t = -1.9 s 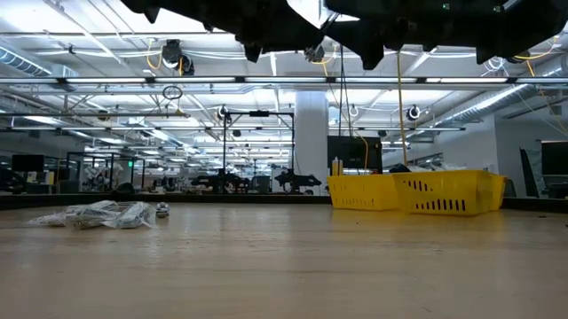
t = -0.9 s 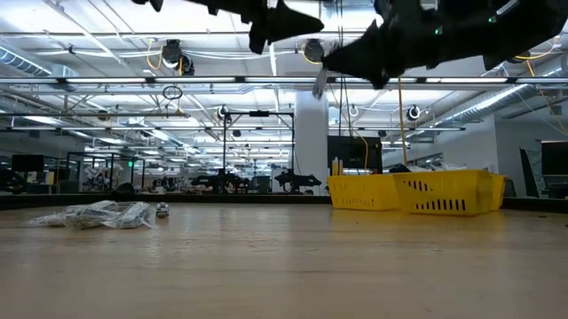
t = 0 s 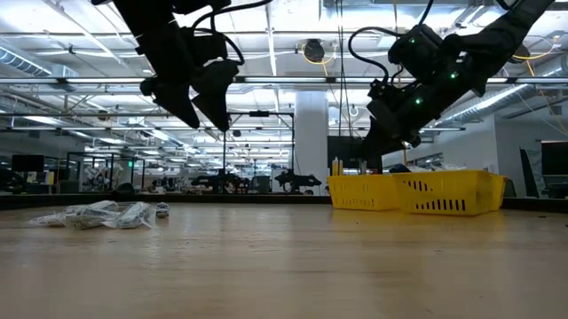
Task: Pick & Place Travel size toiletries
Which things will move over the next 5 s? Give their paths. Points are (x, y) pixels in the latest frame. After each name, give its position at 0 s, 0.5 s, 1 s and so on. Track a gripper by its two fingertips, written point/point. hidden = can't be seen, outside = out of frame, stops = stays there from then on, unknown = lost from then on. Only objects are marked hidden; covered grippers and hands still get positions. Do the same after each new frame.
small toiletry tube: (108, 213) (108, 213) (108, 213) (108, 213) (108, 213) (108, 212) (125, 196) (182, 144) (295, 38) (305, 42) (305, 42)
white toiletry in clear pouch: (75, 214) (75, 214) (77, 207) (65, 204) (42, 214) stops
robot's left gripper: (202, 129)/(229, 131) (178, 144)/(204, 145) (106, 177)/(130, 183) (60, 207)/(87, 219) (96, 213)/(111, 221) (81, 226)/(87, 233) (87, 228)/(87, 229) (185, 149)/(185, 149) (297, 40)/(297, 39) (310, 44)/(310, 44) (310, 42)/(311, 42)
robot's right gripper: (359, 156)/(364, 157) (351, 144)/(359, 150) (346, 95)/(348, 106) (346, 93)/(347, 105) (346, 93)/(348, 105) (346, 94)/(348, 106) (347, 95)/(348, 107) (341, 80)/(342, 93) (321, 32)/(317, 49) (313, 13)/(308, 34) (311, 22)/(310, 26)

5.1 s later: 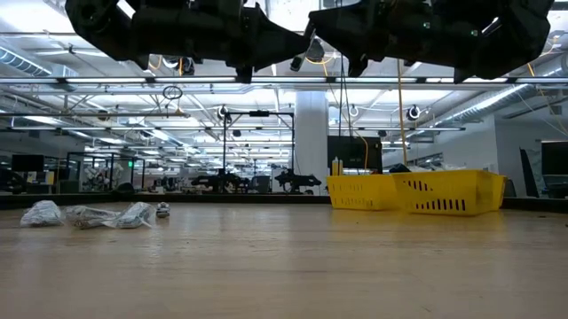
small toiletry tube: (304, 43) (337, 100) (370, 158) hidden hidden hidden hidden hidden hidden hidden hidden
white toiletry in clear pouch: (42, 214) (42, 214) (42, 214) (42, 214) (42, 214) (42, 214) (32, 213) (23, 212) (13, 212) stops
robot's left gripper: (310, 43)/(311, 42) (302, 66)/(309, 49) (233, 145)/(250, 141) (232, 146)/(250, 141) (176, 194)/(181, 182) (78, 215)/(66, 214) (52, 209)/(1, 215) (42, 182)/outside (17, 202)/outside outside (24, 217)/outside
robot's right gripper: (310, 23)/(310, 27) (309, 80)/(310, 82) (361, 146)/(363, 145) (364, 158)/(370, 155) (349, 119)/(352, 126) (349, 97)/(348, 107) (364, 112)/(362, 122) (370, 106)/(366, 118) (371, 101)/(366, 113) stops

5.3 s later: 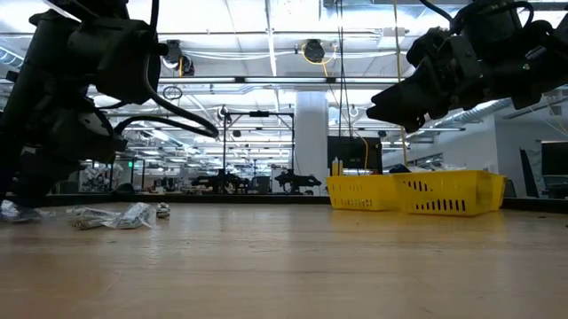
white toiletry in clear pouch: (18, 211) (25, 211) (192, 121) (335, 24) (344, 38) (353, 53) (359, 59) (359, 56) stops
robot's left gripper: (18, 222)/outside (12, 221)/(4, 222) (175, 144)/(171, 143) (336, 49)/(337, 47) (363, 63)/(364, 61) (368, 66)/(369, 65) (364, 73)/(365, 72) (365, 70)/(366, 69) (365, 69)/(367, 67) (367, 63)/(368, 62) (367, 64)/(368, 63)
robot's right gripper: (372, 100)/(366, 112) (372, 100)/(366, 112) (372, 98)/(366, 111) (376, 70)/(366, 82) (377, 33)/(364, 53) (361, 31)/(348, 50) (371, 44)/(357, 62) (366, 43)/(352, 59) (363, 43)/(352, 58) (363, 37)/(352, 53) (357, 32)/(347, 46)

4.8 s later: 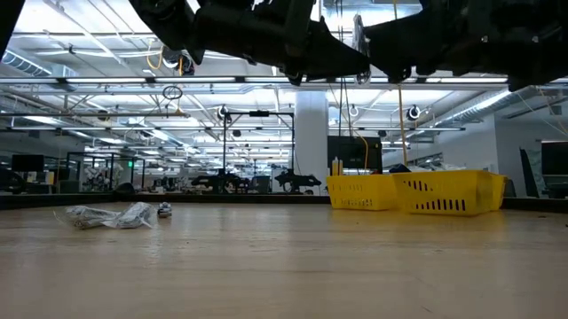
white toiletry in clear pouch: (360, 50) (358, 57) (357, 64) (363, 117) hidden hidden hidden hidden hidden hidden hidden
slim wrapped toiletry: (164, 210) (164, 210) (164, 210) (164, 210) (164, 210) (164, 210) (166, 210) (171, 210) (183, 210) (241, 173) (344, 60)
robot's left gripper: (367, 65)/(368, 63) (366, 69)/(367, 68) (364, 74)/(368, 67) (315, 94)/(329, 88) (264, 152)/(280, 151) (220, 176)/(240, 174) (165, 186)/(195, 187) (140, 222)/(171, 228) (151, 226)/(157, 228) (236, 175)/(238, 176) (344, 69)/(345, 68)
robot's right gripper: (363, 33)/(352, 49) (348, 37)/(341, 46) (345, 42)/(342, 46) (340, 106)/(341, 107) (358, 149)/(363, 150) (351, 135)/(363, 140) (347, 104)/(355, 113) (347, 98)/(353, 109) (347, 98)/(353, 109) (346, 91)/(350, 105) (353, 35)/(347, 60)

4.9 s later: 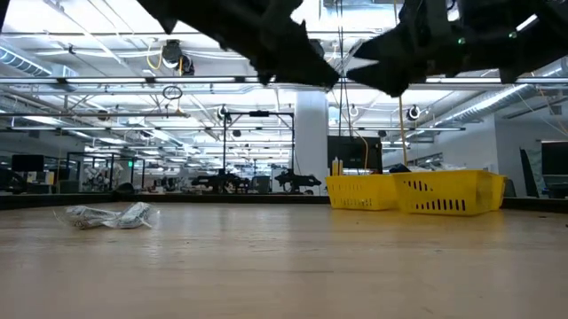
slim wrapped toiletry: (343, 65) (351, 39) (355, 32) (354, 32) (355, 31) (357, 52) (364, 142) hidden hidden hidden hidden
long toiletry in clear wrapper: (91, 217) (91, 217) (91, 217) (91, 217) (91, 217) (91, 217) (91, 217) (91, 217) (91, 217) (71, 217) (52, 216)
robot's left gripper: (334, 83)/(335, 82) (355, 37)/(355, 34) (352, 42)/(353, 40) (352, 44)/(353, 42) (352, 46)/(352, 44) (338, 62)/(344, 52) (280, 62)/(295, 48) (258, 91)/(272, 82) (134, 178)/(154, 169) (69, 228)/(104, 220) outside
robot's right gripper: (351, 54)/(346, 76) (358, 40)/(349, 67) (369, 9)/(351, 41) (360, 3)/(348, 30) (344, 13)/(338, 31) (339, 44)/(338, 47) (360, 152)/(362, 152) (358, 157)/(370, 160) (339, 90)/(342, 104) (339, 82)/(341, 97) (339, 79)/(340, 95)

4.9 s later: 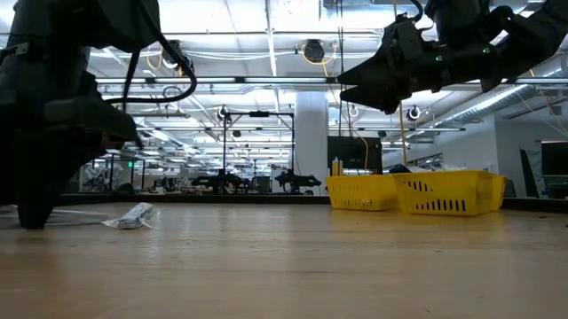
long toiletry in clear wrapper: (51, 216) (52, 216) (85, 197) (183, 122) (290, 52) (332, 61) (335, 47) (342, 91) (359, 151) (366, 159) hidden
robot's left gripper: outside/(11, 251) (18, 243)/(33, 249) (52, 240)/(53, 244) (188, 118)/(189, 118) (308, 55)/(309, 53) (338, 66)/(339, 64) (341, 48)/(343, 42) (322, 80)/(337, 70) (301, 93)/(323, 87) (267, 153)/(290, 150) (263, 159)/(286, 156)
robot's right gripper: (339, 79)/(340, 95) (340, 80)/(340, 95) (340, 81)/(341, 97) (340, 71)/(339, 88) (332, 30)/(326, 53) (331, 30)/(326, 50) (328, 42)/(327, 46) (325, 84)/(326, 86) (358, 158)/(360, 158) (360, 162)/(365, 164) (357, 158)/(368, 163)

